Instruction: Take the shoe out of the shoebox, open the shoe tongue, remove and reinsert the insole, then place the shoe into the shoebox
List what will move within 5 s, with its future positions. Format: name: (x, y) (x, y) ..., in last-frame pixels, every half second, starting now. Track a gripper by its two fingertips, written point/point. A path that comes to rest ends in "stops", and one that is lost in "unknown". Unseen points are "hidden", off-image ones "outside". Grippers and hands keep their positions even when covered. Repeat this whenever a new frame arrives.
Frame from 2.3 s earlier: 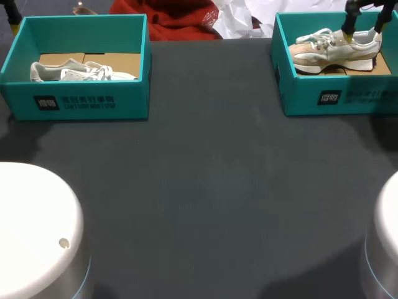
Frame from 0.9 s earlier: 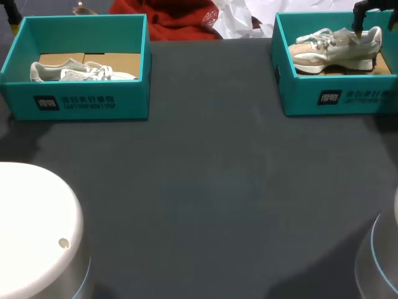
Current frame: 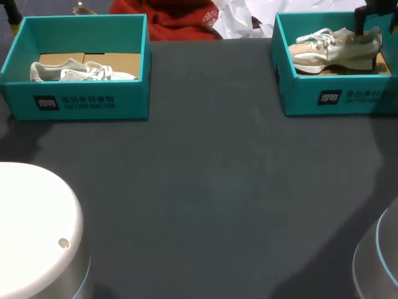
beige and white sneaker: (335, 52) (335, 52) (335, 52) (335, 52) (335, 52) (334, 50) (337, 37) (345, 29) (352, 22) (358, 10) (351, 3)
robot's right gripper: (361, 41)/(389, 34) (363, 45)/(388, 40) (366, 48)/(386, 44) (365, 53)/(383, 50) (371, 53)/(380, 51) (372, 50)/(378, 49) (383, 35)/(388, 34) (396, 22)/outside outside outside outside

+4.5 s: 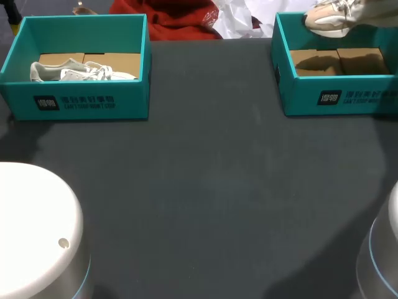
beige and white sneaker: (358, 10) (351, 3) (328, 11) (302, 23) (276, 60) (250, 103) (232, 137) (223, 160) (217, 174) (214, 179) (212, 182)
robot's right gripper: outside outside outside (361, 17)/(369, 16) (334, 55)/(342, 54) (315, 101)/(323, 99) (295, 135)/(302, 134) (284, 157)/(291, 156) (275, 172)/(282, 172) (270, 179)/(277, 178) (266, 184)/(273, 183)

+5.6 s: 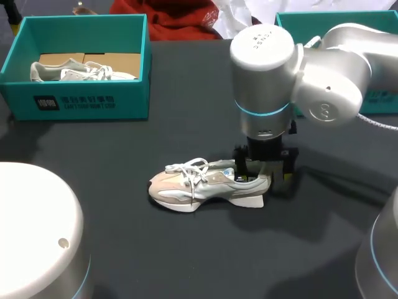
robot's right gripper: (248, 179)/(281, 178) (251, 162)/(285, 152) (274, 154)/(297, 132) (286, 157)/(296, 127) (301, 162)/(303, 132) (305, 167)/(305, 139) (308, 174)/(307, 147) (308, 175)/(308, 149) (312, 178)/(308, 150) (309, 187)/(306, 159) (310, 191)/(307, 165)

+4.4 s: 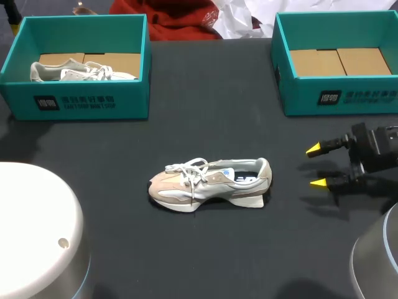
robot's right gripper: (311, 186)/(307, 158) (310, 190)/(306, 164) (311, 192)/(308, 166) (309, 194)/(306, 167) (302, 198)/(299, 171) (294, 202)/(292, 174) (289, 204)/(287, 176) (285, 204)/(284, 176) (280, 202)/(279, 173) (272, 201)/(270, 172) (267, 200)/(265, 172)

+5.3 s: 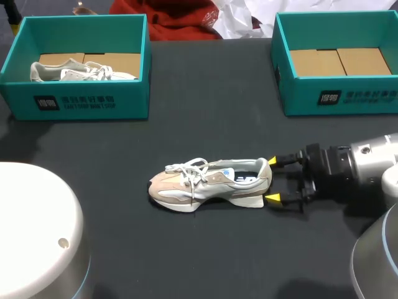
robot's left gripper: (13, 33)/outside (13, 33)/outside (13, 33)/outside (13, 33)/outside (13, 33)/outside (13, 33)/outside (13, 33)/outside (13, 33)/outside (46, 66)/(9, 72) (79, 86)/(46, 103) (96, 92)/(76, 119)
robot's right gripper: (266, 199)/(264, 171) (263, 199)/(261, 171) (259, 198)/(256, 170) (254, 199)/(251, 170) (249, 200)/(246, 171) (246, 199)/(244, 174) stops

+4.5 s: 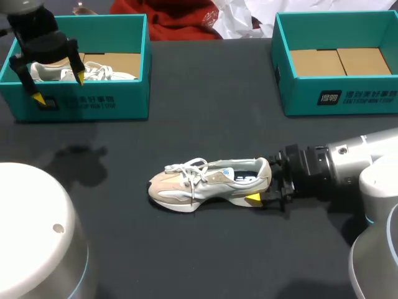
robot's left gripper: (79, 86)/(46, 103) (96, 92)/(76, 119) (106, 100)/(83, 125) (108, 98)/(85, 122) (113, 86)/(103, 113) (130, 100)/(140, 123) (163, 123)/(188, 139) (187, 132)/(214, 146) (183, 143)/(217, 150) (183, 146)/(220, 145) (191, 157)/(228, 156)

